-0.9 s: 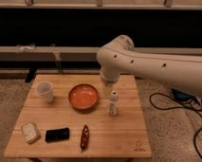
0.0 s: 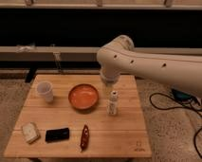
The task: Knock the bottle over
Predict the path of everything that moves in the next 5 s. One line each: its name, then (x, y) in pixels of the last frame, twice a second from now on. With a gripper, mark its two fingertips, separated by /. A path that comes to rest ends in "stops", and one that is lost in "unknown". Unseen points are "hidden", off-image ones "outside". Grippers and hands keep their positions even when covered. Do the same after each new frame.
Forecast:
small white plastic bottle: (113, 103) (113, 103) (113, 103) (113, 103) (113, 103) (113, 103) (113, 103) (112, 103) (110, 104) (106, 107) (97, 118)
robot's right gripper: (105, 99)/(104, 76) (105, 99)/(104, 76) (105, 99)/(104, 76) (106, 99)/(104, 76) (113, 100)/(112, 79) (118, 104)/(119, 84) (120, 108)/(122, 90) (121, 111)/(123, 94) (114, 116)/(114, 99) (110, 115)/(109, 99) (105, 114)/(103, 98)

